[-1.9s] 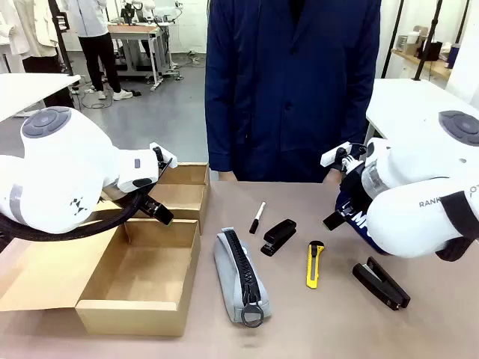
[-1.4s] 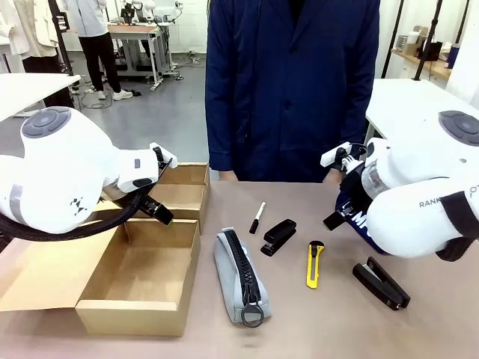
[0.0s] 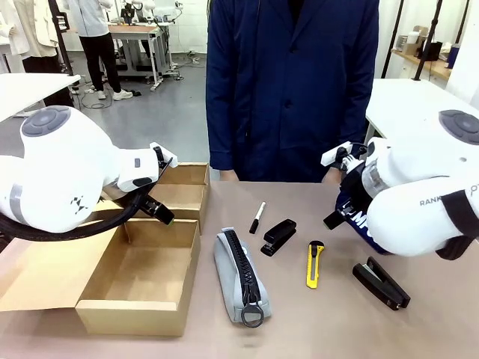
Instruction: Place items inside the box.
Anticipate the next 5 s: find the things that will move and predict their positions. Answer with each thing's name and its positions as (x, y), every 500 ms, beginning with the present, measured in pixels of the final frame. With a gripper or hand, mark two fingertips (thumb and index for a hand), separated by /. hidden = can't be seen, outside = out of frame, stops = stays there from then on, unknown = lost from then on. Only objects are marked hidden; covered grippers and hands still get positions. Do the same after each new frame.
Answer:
yellow utility knife: (314, 264) (314, 264) (314, 264) (314, 264) (314, 264) (314, 264) (315, 254) (316, 242) (290, 179) (201, 156) (166, 186)
hand on the left: (239, 188)/(231, 199) (239, 188)/(231, 199) (238, 188)/(231, 199) (237, 188)/(230, 199) (237, 188)/(229, 199) (234, 188)/(227, 199) (229, 184)/(222, 194) (223, 180)/(216, 188) (246, 155)/(246, 168) (199, 153)/(191, 157) (171, 180)/(160, 190)
hand on the right: (321, 185)/(328, 197) (321, 185)/(327, 197) (320, 185)/(327, 197) (320, 185)/(327, 197) (320, 185)/(327, 197) (314, 163)/(311, 174) (309, 192)/(311, 206) (305, 234)/(314, 252) (287, 174)/(291, 186) (267, 152)/(264, 161) (303, 176)/(307, 187)
robot's left gripper: (171, 222)/(147, 206) (149, 187)/(125, 182) (29, 147)/(25, 172) outside stops
robot's right gripper: (350, 207)/(325, 224) (390, 185)/(361, 188) outside outside outside outside outside/(473, 187) outside outside (463, 199)/(433, 184) (405, 187)/(367, 181)

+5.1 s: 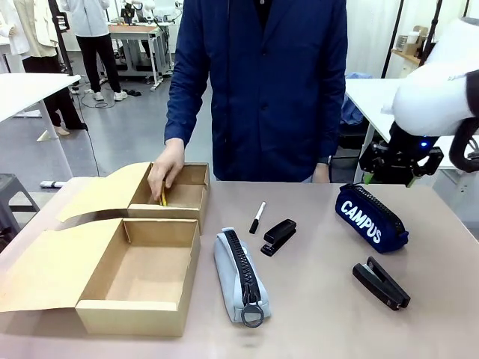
gray pencil case: (242, 276) (242, 276) (242, 276) (242, 276) (242, 276) (242, 276) (242, 277) (252, 237) (173, 135) (184, 178) (186, 182)
navy pencil case: (371, 218) (371, 218) (371, 218) (371, 218) (371, 218) (369, 218) (370, 217) (394, 207) (469, 192) (474, 200) (421, 206)
hand on the left: (168, 186)/(156, 199) outside outside (220, 179)/(213, 187) (228, 156)/(231, 167) (245, 216)/(237, 230) (254, 253)/(257, 288) (253, 203)/(256, 237) (169, 121)/(158, 129) (184, 165)/(176, 187) (191, 165)/(178, 182)
hand on the right: (313, 183)/(319, 194) (306, 183)/(312, 193) (306, 183)/(312, 194) (309, 184)/(315, 194) (314, 184)/(320, 194) (326, 182)/(331, 192) (323, 181)/(329, 190) (323, 182)/(329, 192) (320, 185)/(326, 197) (322, 185)/(328, 196) outside
robot's right gripper: (404, 186)/(366, 181) (405, 189)/(368, 185) (395, 190)/(363, 192) (386, 208)/(357, 210) (373, 223)/(352, 224) (370, 220)/(359, 222) (368, 220)/(365, 221) (391, 210)/(389, 210) outside outside (389, 197)/(386, 196)

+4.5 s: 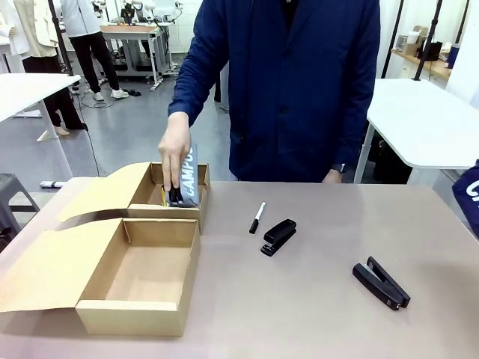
gray pencil case: (184, 178) (186, 182) (187, 187) stops
navy pencil case: (474, 200) (421, 206) (367, 211) (291, 214) (150, 217) (116, 250) (126, 252) (135, 253) (140, 255) (146, 262) (149, 265)
hand on the left: (184, 165)/(176, 187) (191, 165)/(178, 182) (197, 165)/(180, 176) (206, 168)/(188, 175) (218, 179)/(212, 185) outside outside (223, 182)/(216, 189) (229, 181)/(221, 188) (231, 179)/(224, 183) (234, 177)/(227, 181)
hand on the right: (322, 185)/(328, 196) outside outside outside (302, 184)/(309, 195) (303, 185)/(309, 195) (300, 183)/(306, 193) (297, 182)/(304, 191) (306, 174)/(315, 188) (340, 257)/(373, 274) (361, 281)/(375, 299)
robot's right gripper: outside (389, 197)/(386, 196) (323, 207)/(319, 207) (304, 209)/(300, 208) (157, 193)/(153, 192) (113, 238)/(110, 238) (131, 221)/(128, 221) (142, 245)/(139, 245) (154, 247)/(133, 246) (162, 243)/(123, 240) (163, 242)/(121, 238)

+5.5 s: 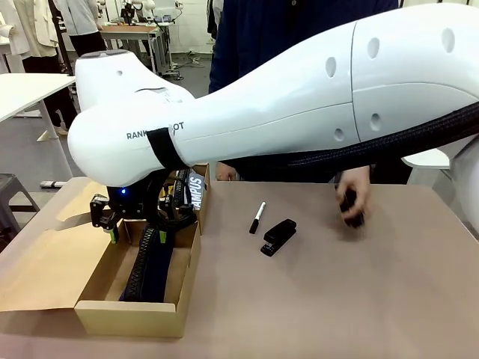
large black stapler: (351, 206) (284, 157) (242, 169) (200, 180) (158, 191) stops
hand on the left: (235, 177)/(228, 181) (277, 147)/(281, 168) (239, 158)/(239, 175) (202, 168)/(198, 181) (165, 178)/(156, 188) outside outside (215, 181)/(208, 190) outside (228, 172)/(225, 180) (237, 182)/(233, 193)
hand on the right: (339, 200)/(344, 217) (286, 156)/(285, 169) (299, 165)/(300, 177) (311, 174)/(315, 185) (324, 182)/(329, 193) (316, 182)/(321, 193) (307, 182)/(313, 193) (307, 184)/(313, 194) (307, 184)/(313, 194) (315, 184)/(321, 194) (319, 184)/(325, 194)
robot's right gripper: (161, 240)/(117, 239) (194, 205)/(142, 211) (315, 225)/(269, 221) (312, 219)/(267, 215) (421, 237)/(393, 206) (478, 218)/outside (471, 220)/outside (474, 219)/outside (474, 219)/outside (383, 201)/(369, 165) (366, 210)/(337, 187)

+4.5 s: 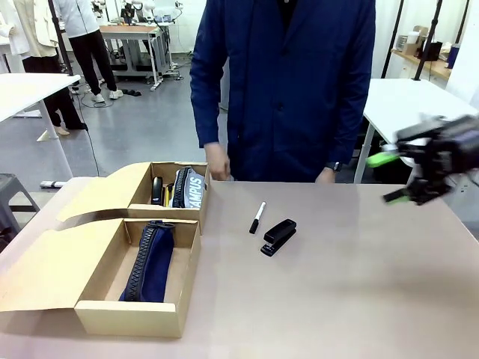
white marker with black cap: (257, 218) (252, 210) (246, 203) (218, 197) (176, 193) (150, 190) hidden hidden (152, 201) stops
hand on the left: (228, 172)/(225, 180) (237, 182)/(233, 193) (245, 191)/(241, 206) (224, 190)/(220, 206) (184, 182)/(180, 197) (160, 182)/(154, 196) (160, 194)/(148, 204) (164, 187)/(151, 195) (174, 158)/(164, 165) (218, 179)/(210, 186) outside
robot's right gripper: (383, 201)/(369, 165) (366, 210)/(337, 187) (474, 229)/(456, 188) (476, 230)/(457, 190) (398, 209)/(369, 177) (324, 210)/(287, 194) (312, 209)/(275, 199) (295, 217)/(258, 213) (292, 219)/(257, 216) (302, 229)/(267, 220) (293, 242)/(261, 232)

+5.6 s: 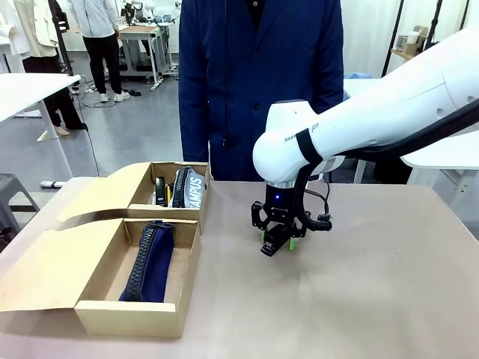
small black stapler: (279, 237) (288, 230) (296, 224) (311, 225) (337, 239) (320, 238) (332, 243) (344, 248) (334, 244) (289, 233) (209, 225)
cardboard box with hinged lid: (146, 194) (146, 194) (146, 194) (146, 194) (145, 193) (165, 180) (167, 186) (169, 192) stops
hand on the left: outside outside outside (177, 149)/(176, 162) (132, 139)/(137, 157) (143, 114)/(153, 122) (170, 133)/(174, 142) (197, 152)/(194, 161) (212, 149)/(206, 158) (217, 134)/(212, 144) outside
hand on the right: outside outside outside (172, 148)/(169, 168) (101, 177)/(99, 207) (134, 127)/(115, 156) (161, 158)/(152, 178) (188, 189)/(189, 200) (218, 188)/(223, 196) (257, 173)/(263, 181) (302, 179)/(309, 188)
robot's right gripper: (289, 248)/(265, 241) (282, 246)/(271, 243) (277, 239)/(277, 239) (313, 238)/(313, 238) (334, 254)/(334, 254) (319, 253)/(319, 253) (315, 250)/(315, 250) (352, 262)/(352, 262) (332, 259)/(332, 259) (301, 246)/(301, 246) (175, 249)/(175, 249)

